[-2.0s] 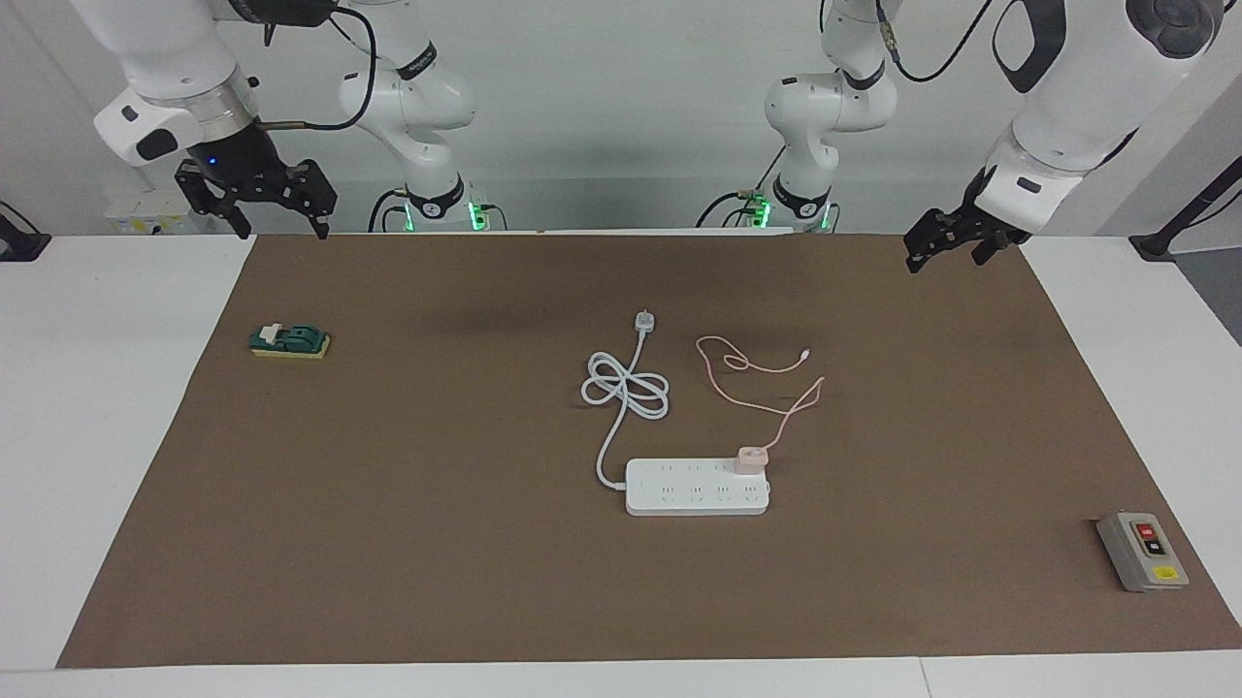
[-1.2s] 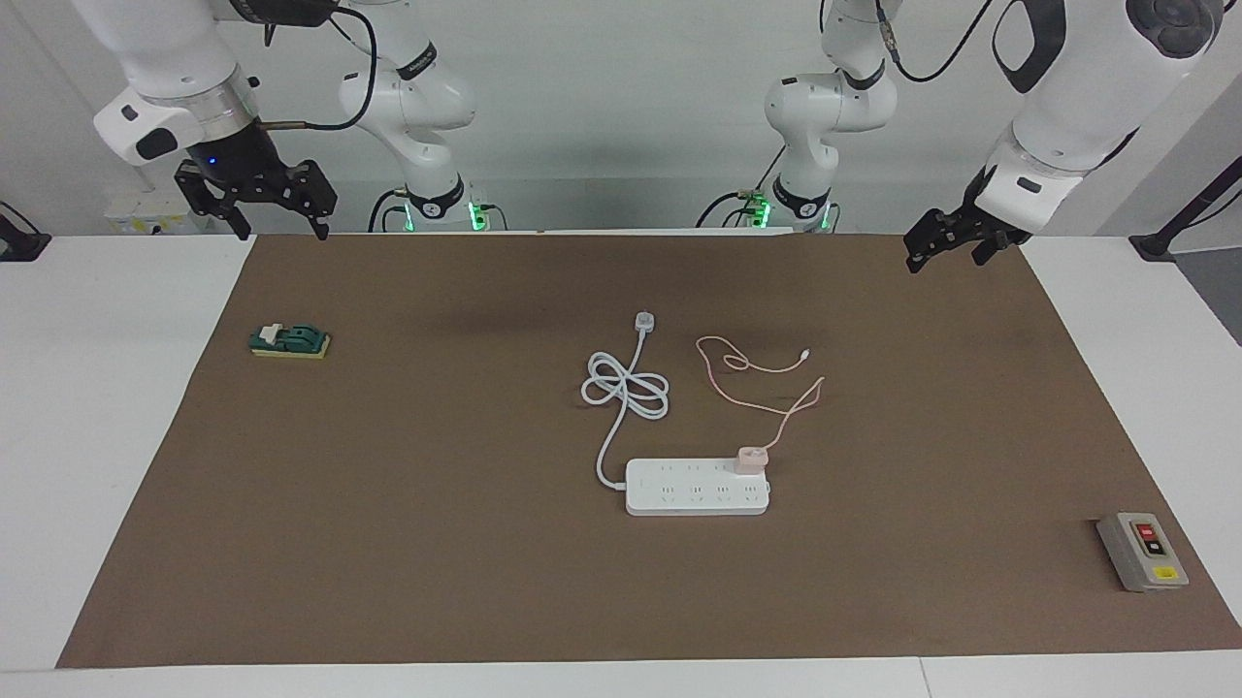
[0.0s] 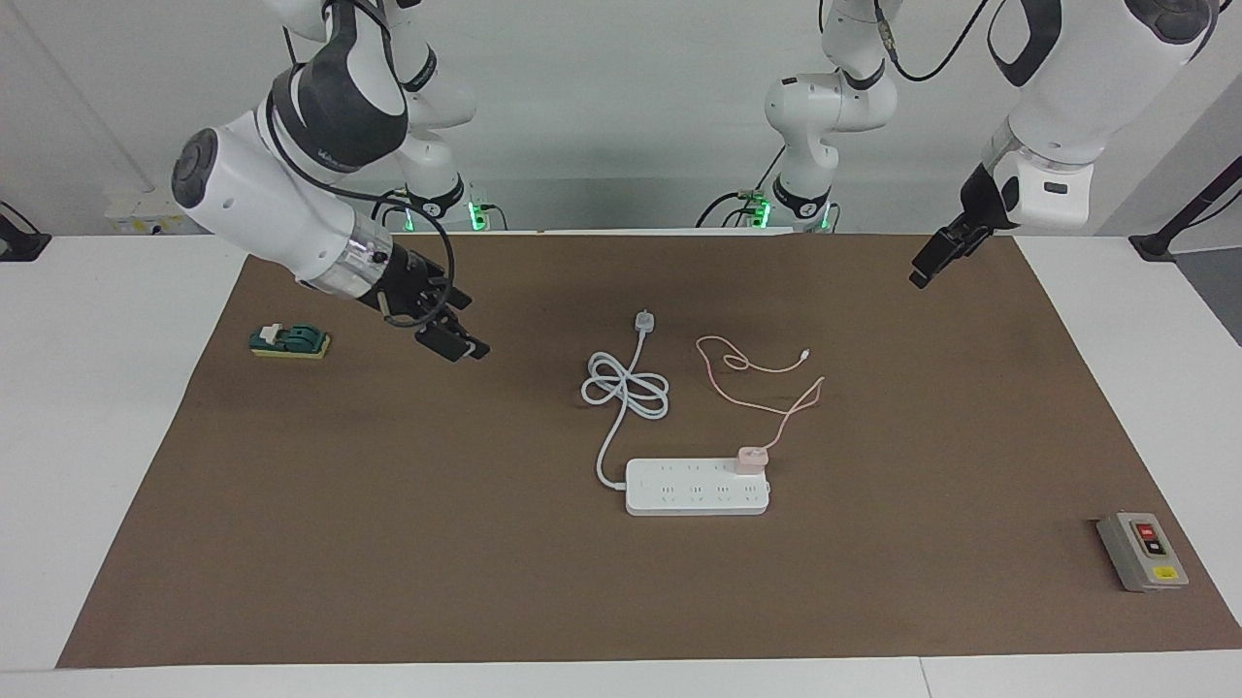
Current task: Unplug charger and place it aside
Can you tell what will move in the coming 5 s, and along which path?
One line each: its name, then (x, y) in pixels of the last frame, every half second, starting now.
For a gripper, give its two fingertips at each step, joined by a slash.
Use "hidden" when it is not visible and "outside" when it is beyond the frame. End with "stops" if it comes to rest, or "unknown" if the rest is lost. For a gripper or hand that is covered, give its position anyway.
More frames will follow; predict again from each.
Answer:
robot's left gripper: (921, 281)/(962, 250) (914, 307)/(923, 260) (879, 374)/(864, 320) (833, 420)/(810, 366) (803, 452)/(778, 398) (797, 470)/(771, 417) (776, 474)/(753, 421) (772, 486)/(750, 435) (770, 488)/(749, 437) (764, 485)/(746, 440) (759, 482)/(744, 443)
robot's right gripper: (468, 307)/(483, 352) (531, 350)/(537, 405) (594, 382)/(602, 436) (637, 420)/(645, 474) (655, 453)/(663, 506) (662, 456)/(669, 508) stops

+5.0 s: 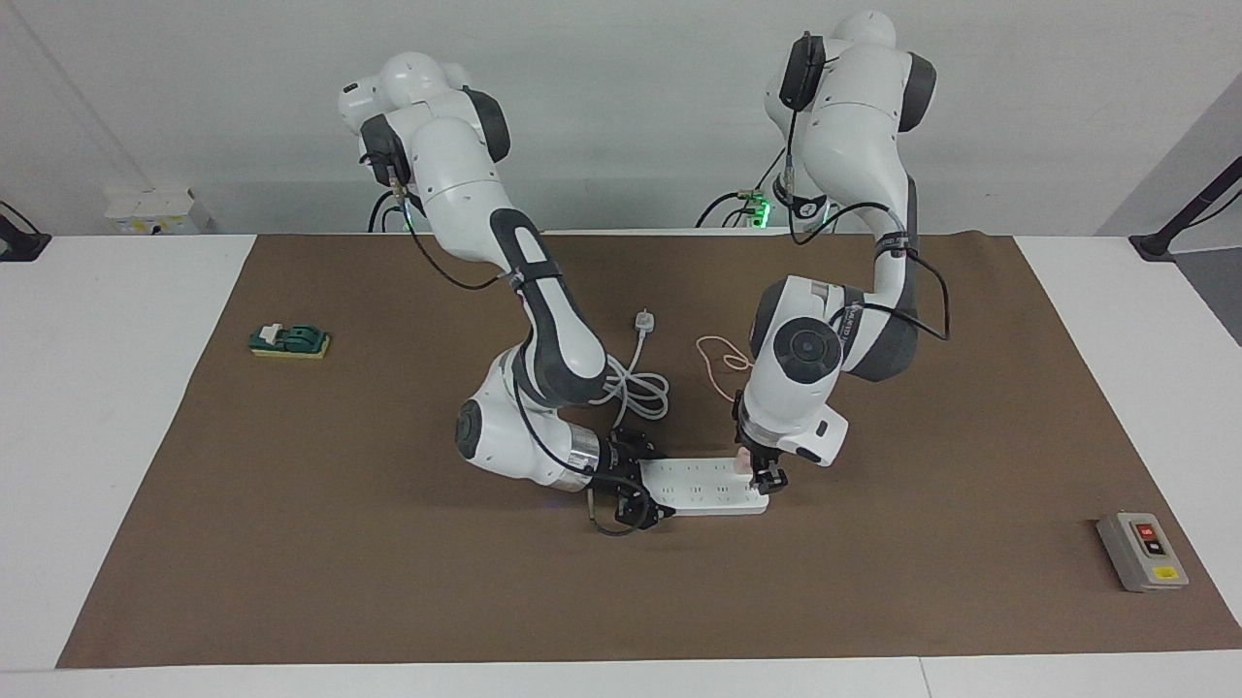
pink charger with cable: (751, 459) (751, 459) (750, 460) (749, 461) (751, 458) (766, 434) (815, 415) (877, 391) (954, 373) (949, 362) (891, 364)
robot's left gripper: (759, 482)/(744, 443) (754, 472)/(748, 455) (754, 472)/(748, 455) (754, 472)/(748, 455) (754, 471)/(748, 454) (774, 446)/(769, 429) (822, 429)/(815, 412) (908, 399)/(903, 381) (968, 387)/(967, 369) (942, 365)/(950, 352) (914, 356)/(937, 339)
robot's right gripper: (664, 463)/(671, 511) (664, 463)/(671, 511) (664, 463)/(671, 511) (664, 463)/(671, 511) (664, 463)/(671, 511) (664, 463)/(671, 511) (664, 463)/(671, 511) (664, 463)/(671, 511) (666, 461)/(674, 512) (658, 453)/(663, 506) (589, 428)/(593, 483)

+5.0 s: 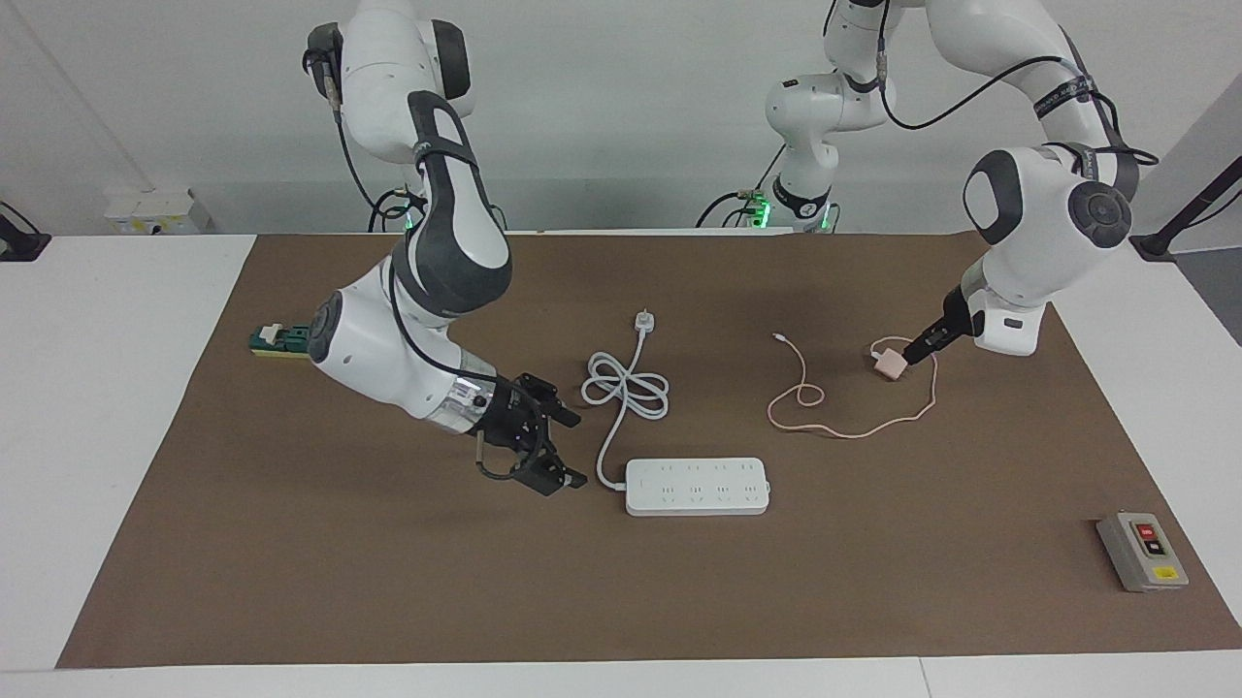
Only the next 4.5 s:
robot's left gripper: (914, 356)/(937, 339) (921, 349)/(960, 322) (941, 307)/(985, 283) (939, 248)/(994, 234) (932, 237)/(993, 228) (919, 256)/(980, 249) (926, 272)/(986, 265) stops
robot's right gripper: (589, 428)/(593, 483) (497, 390)/(524, 432) (381, 376)/(433, 394) (299, 339)/(367, 341) (246, 277)/(319, 272) (219, 220)/(296, 213) (222, 217)/(298, 211) (233, 233)/(308, 231) (248, 239)/(321, 237) (251, 239)/(324, 237)

